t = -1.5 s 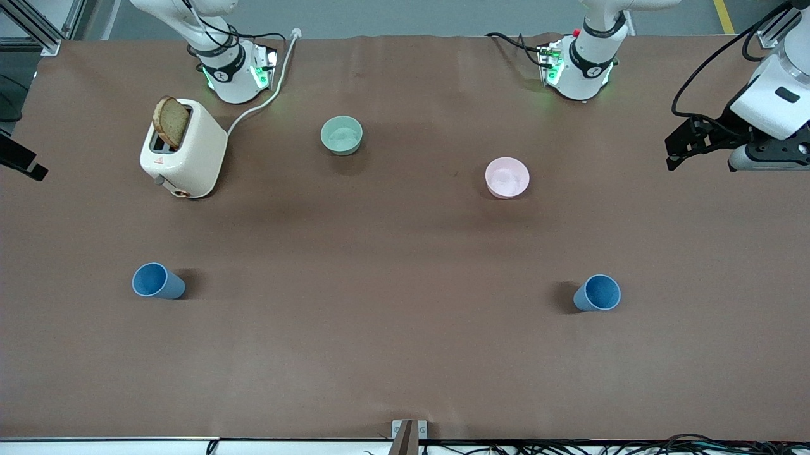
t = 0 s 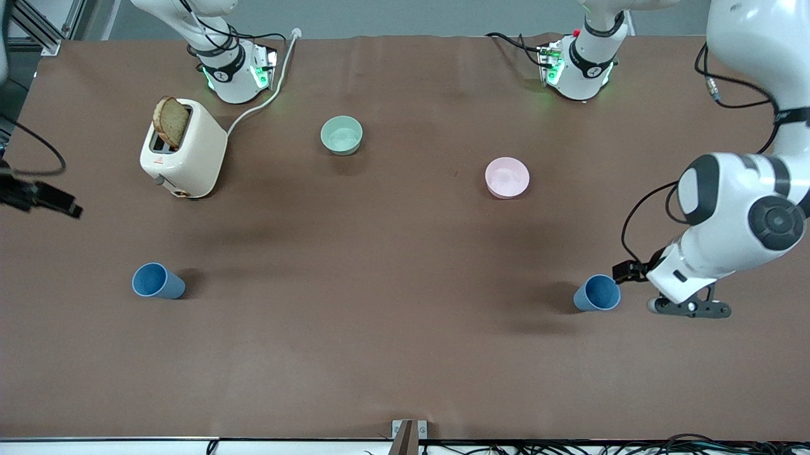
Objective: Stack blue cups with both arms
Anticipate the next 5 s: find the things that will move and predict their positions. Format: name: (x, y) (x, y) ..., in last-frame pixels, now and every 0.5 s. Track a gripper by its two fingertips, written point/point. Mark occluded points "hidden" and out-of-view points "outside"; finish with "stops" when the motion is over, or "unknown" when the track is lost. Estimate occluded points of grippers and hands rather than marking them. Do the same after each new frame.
blue cup: (597, 293) (597, 293) (595, 292) (557, 282) (460, 249) (406, 236) stops
blue cup: (158, 282) (158, 282) (158, 282) (158, 282) (156, 284) (143, 275) (187, 255) (308, 235) (395, 221) (400, 222) (400, 225)
robot's left gripper: (619, 280)/(660, 283) (604, 293)/(631, 295) (607, 293)/(613, 294) (578, 287)/(580, 287) (469, 245)/(471, 245) (418, 232)/(419, 231) (407, 244)/(428, 238) (482, 258)/(523, 248) (619, 224)/(672, 222) (687, 184)/(746, 184) (668, 154)/(725, 154)
robot's right gripper: (31, 205)/(77, 211) (83, 269)/(121, 271) (109, 286)/(145, 287) (122, 285)/(155, 285) (139, 286)/(145, 286) (122, 277)/(124, 277) (163, 259)/(165, 260) (286, 233)/(288, 233) (383, 219)/(384, 219) stops

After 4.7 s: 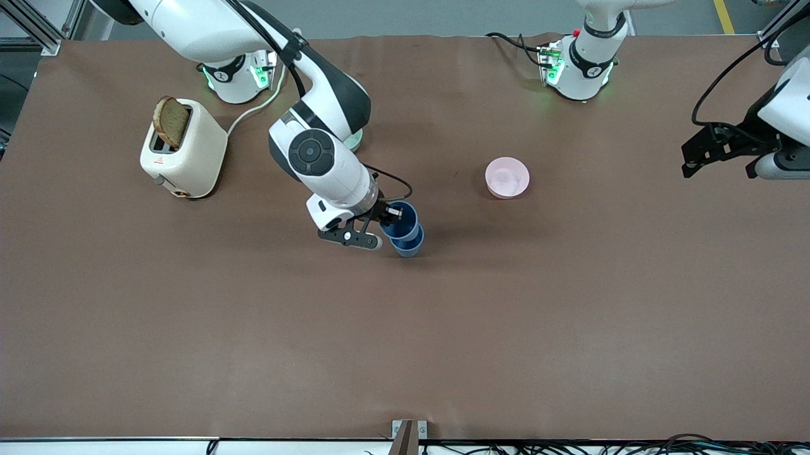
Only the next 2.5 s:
robot's left gripper: (685, 175)/(744, 175) (665, 147)/(721, 146) stops
robot's right gripper: (385, 221)/(387, 221) (385, 224)/(387, 225) (383, 226)/(390, 227) (357, 235)/(390, 242) (152, 222)/(196, 233) (5, 184)/(57, 194)

